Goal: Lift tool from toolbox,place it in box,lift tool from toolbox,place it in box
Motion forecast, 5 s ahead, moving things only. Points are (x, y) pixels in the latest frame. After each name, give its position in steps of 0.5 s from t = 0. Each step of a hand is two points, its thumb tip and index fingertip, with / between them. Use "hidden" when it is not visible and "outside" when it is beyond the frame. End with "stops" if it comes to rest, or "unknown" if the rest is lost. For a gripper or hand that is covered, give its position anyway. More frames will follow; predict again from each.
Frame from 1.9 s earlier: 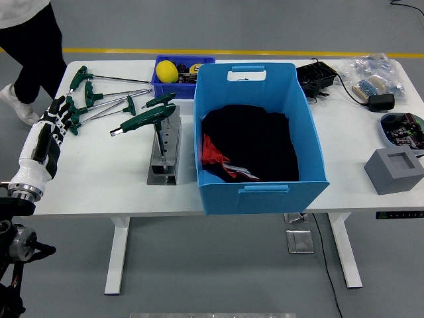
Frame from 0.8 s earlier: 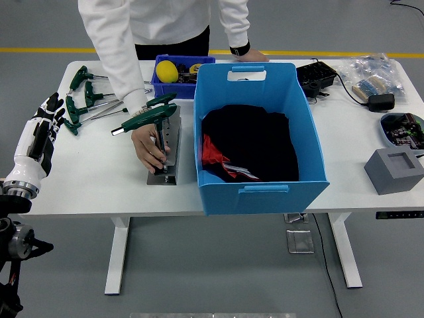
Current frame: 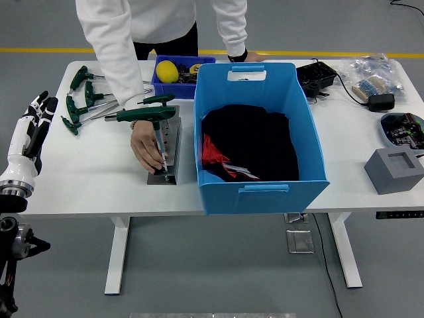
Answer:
large green T-handle hex key: (148, 128) (148, 128) (148, 128) (148, 128) (148, 128) (148, 128) (148, 128) (146, 128) (144, 128) (144, 128) (144, 120)
white and black robot hand: (55, 99)/(46, 92) (100, 97)/(60, 57) (157, 123)/(135, 58) (178, 137)/(164, 85) (177, 138)/(162, 100) (171, 141)/(148, 106) (167, 141)/(142, 110) (166, 138)/(138, 112) (166, 134)/(135, 111) (167, 129)/(134, 110) (167, 119)/(134, 101)
human hand on the left: (167, 155)/(164, 163) (168, 156)/(164, 164) (168, 156)/(164, 164) (168, 156)/(164, 164) (168, 156)/(164, 164) (168, 156)/(164, 164) (167, 156)/(163, 164) (166, 156)/(162, 164) (165, 153)/(157, 163) (159, 120)/(149, 129) (164, 108)/(151, 117)

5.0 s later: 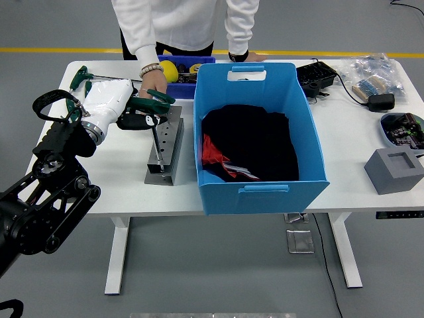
large green T-handle hex key: (144, 120) (146, 105) (149, 95) (144, 64) (205, 76) (249, 101) (263, 137) (276, 147) (275, 142) (257, 140) (257, 140)
white and black robot hand: (167, 119)/(134, 101) (165, 104)/(134, 83) (166, 99)/(137, 72) (162, 65)/(131, 39) (222, 79)/(193, 51) (263, 105)/(242, 77) (270, 142)/(261, 114) (275, 148)/(272, 120) (276, 121)/(275, 96) (255, 103)/(253, 76) (220, 106)/(218, 78)
human hand on the left: (164, 108)/(151, 117) (166, 111)/(155, 125) (165, 111)/(153, 123) (164, 108)/(152, 125) (168, 115)/(160, 123) (170, 119)/(166, 123) stops

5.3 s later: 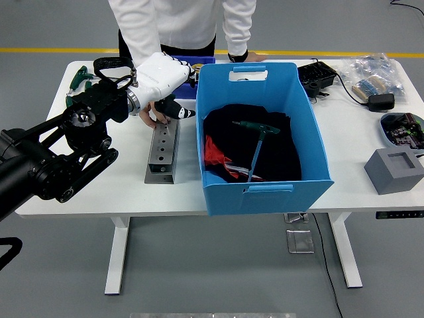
white and black robot hand: (195, 113)/(193, 86) (166, 110)/(160, 75) (158, 110)/(141, 82) (160, 111)/(144, 101) (152, 103)/(149, 107) (140, 93)/(154, 111) (141, 90)/(156, 109) (143, 88)/(159, 106) (143, 85)/(160, 103) (144, 80)/(160, 100) (145, 76)/(160, 97)

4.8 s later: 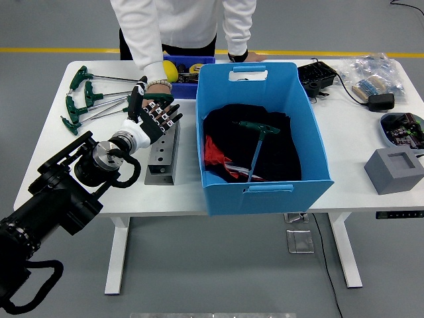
small green T-handle hex key: (160, 108) (160, 105) (161, 93) (164, 67) (192, 51) (261, 100) (257, 119) (247, 127) (238, 150) stops
white and black robot hand: (145, 77)/(160, 98) (144, 73)/(160, 95) (141, 62)/(158, 85) (139, 32)/(162, 57) (169, 17)/(192, 42) (263, 71)/(268, 90) (272, 114)/(267, 113) (265, 138)/(252, 117) (256, 145)/(252, 106) (246, 133)/(244, 90) (221, 108)/(217, 63)
human hand on the left: (170, 119)/(165, 123) (167, 109)/(158, 118) (119, 65)/(117, 72) (94, 33)/(92, 38) (92, 26)/(87, 30) outside outside outside outside outside outside
human hand on the right: (237, 64)/(257, 65) (237, 64)/(257, 65) (237, 64)/(257, 65) (238, 60)/(255, 63) (234, 48)/(236, 54) (182, 32)/(183, 42) (112, 16)/(115, 23) (30, 32)/(35, 38) outside outside outside

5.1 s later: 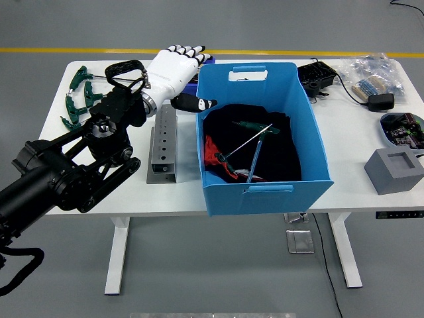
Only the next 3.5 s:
white and black robot hand: (217, 103)/(211, 57) (162, 93)/(161, 36) (99, 113)/(85, 67) (50, 134)/(24, 97) (25, 149)/(1, 131) (18, 142)/(6, 142) (10, 122)/(12, 124) (1, 123)/(11, 125)

